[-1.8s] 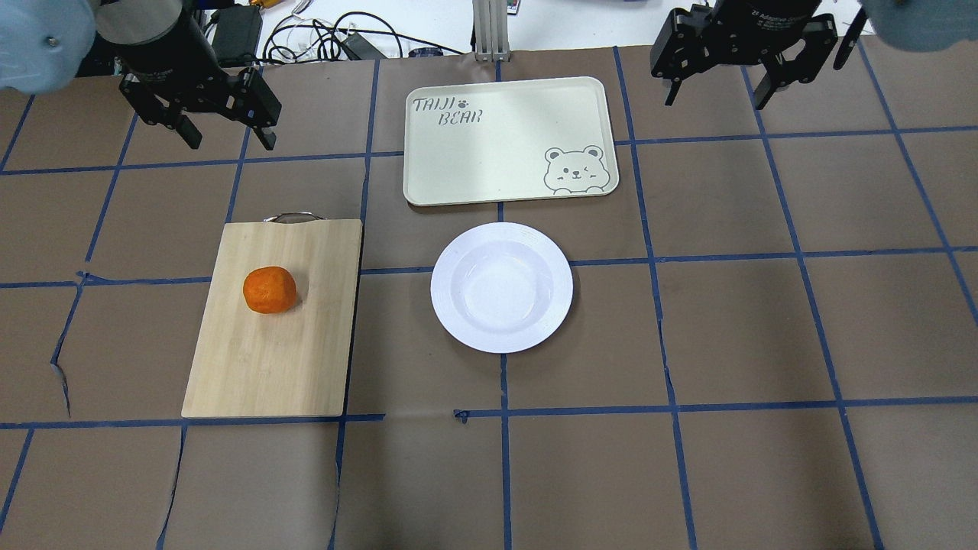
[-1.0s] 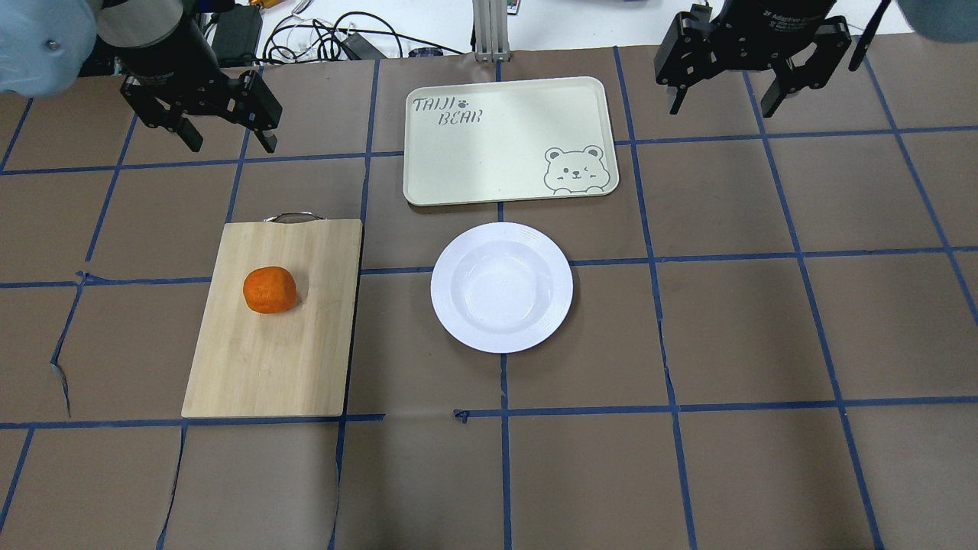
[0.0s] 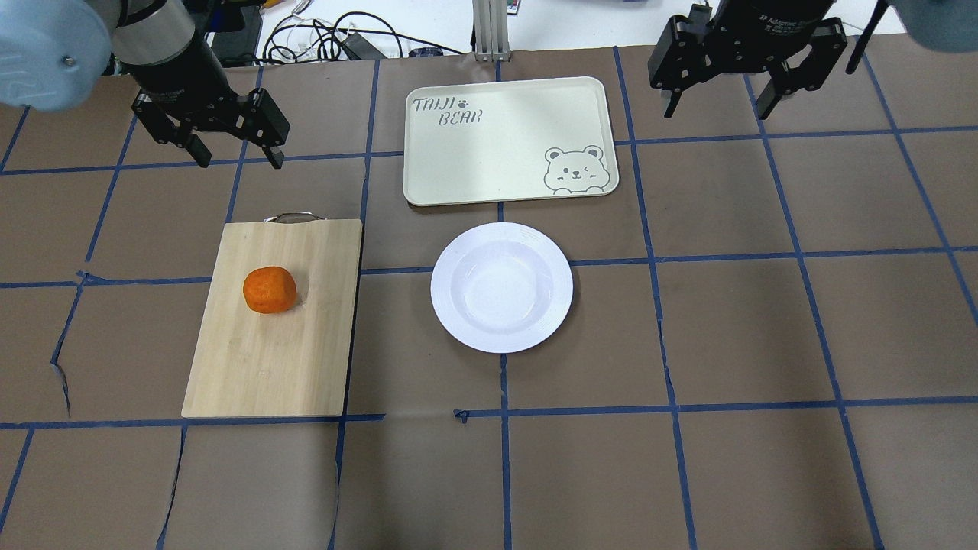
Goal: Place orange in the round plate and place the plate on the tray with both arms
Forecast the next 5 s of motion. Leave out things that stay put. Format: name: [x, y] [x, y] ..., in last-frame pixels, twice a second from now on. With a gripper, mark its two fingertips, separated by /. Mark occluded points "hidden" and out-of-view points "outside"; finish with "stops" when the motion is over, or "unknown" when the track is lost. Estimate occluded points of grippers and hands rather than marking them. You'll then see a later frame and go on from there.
orange: [271, 290] [271, 290] [271, 290] [271, 290] [271, 290] [269, 290] [268, 290] [311, 278] [381, 269] [451, 259] [483, 264]
robot's left gripper: [210, 163]/[278, 164] [211, 166]/[278, 168] [201, 156]/[269, 158] [190, 181]/[257, 179] [202, 244]/[262, 237] [228, 282]/[284, 271] [242, 289]/[293, 278] [248, 262]/[287, 251] [340, 227]/[377, 208] [435, 246]/[470, 224] [462, 269]/[499, 246]

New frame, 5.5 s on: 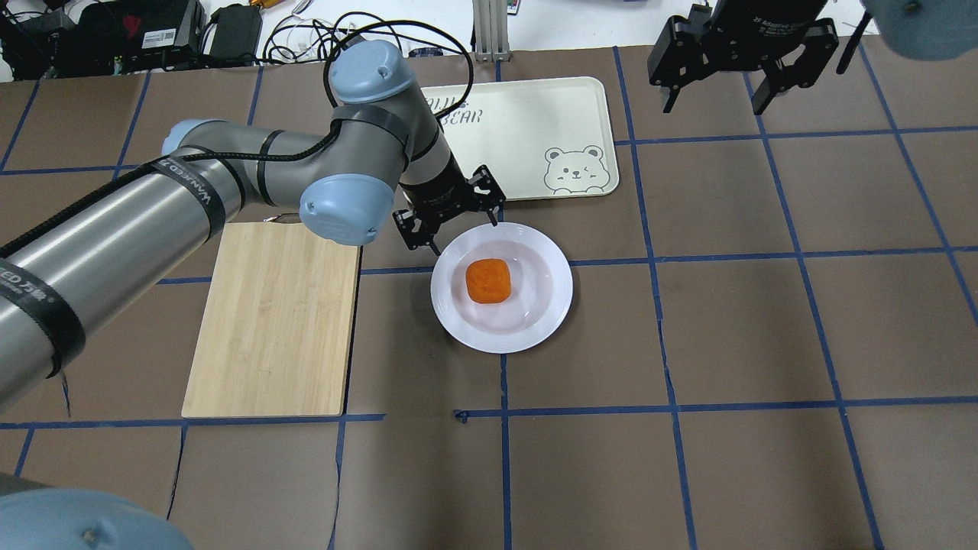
orange: [487, 281] [487, 281] [487, 281] [487, 281] [487, 281] [487, 281] [483, 280] [478, 255] [473, 212] [477, 149] [481, 120]
white round plate: [501, 287] [501, 287] [501, 287] [501, 287] [501, 287] [501, 287] [497, 287] [492, 273] [488, 233] [490, 163] [494, 134]
robot's left gripper: [419, 235]/[471, 210] [282, 184]/[341, 171] [247, 174]/[310, 163] stops
robot's right gripper: [669, 103]/[749, 106] [633, 130]/[702, 138] [567, 223]/[620, 236] [539, 268]/[584, 281] [530, 269]/[574, 284] [526, 271]/[566, 285] [524, 280]/[553, 290] [535, 280]/[538, 281] [530, 244]/[533, 245] [531, 158]/[534, 159] [533, 137]/[536, 138]

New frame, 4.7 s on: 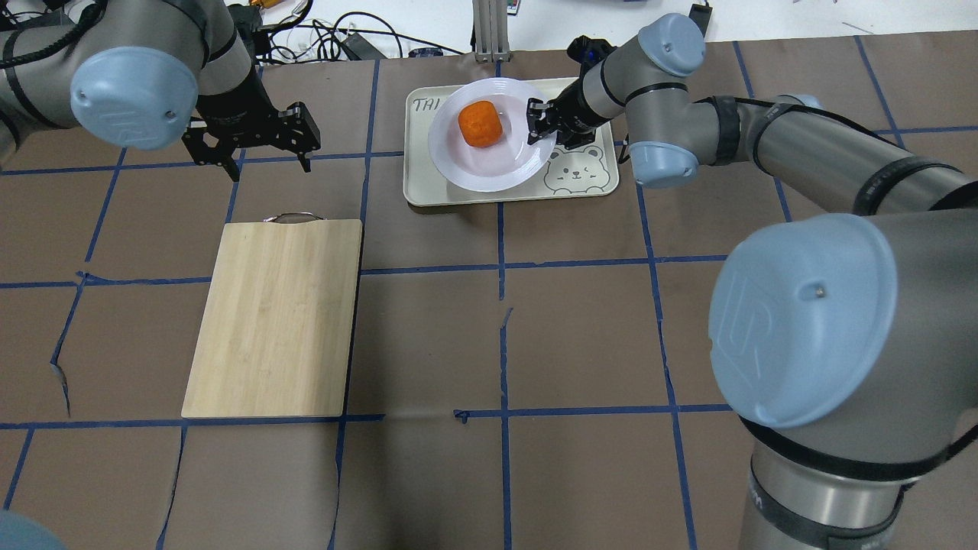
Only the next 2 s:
robot's right gripper: [531, 139]/[535, 140] [535, 139]/[539, 140] [540, 115]/[577, 125] [580, 86]/[633, 90] [619, 87]/[692, 84]

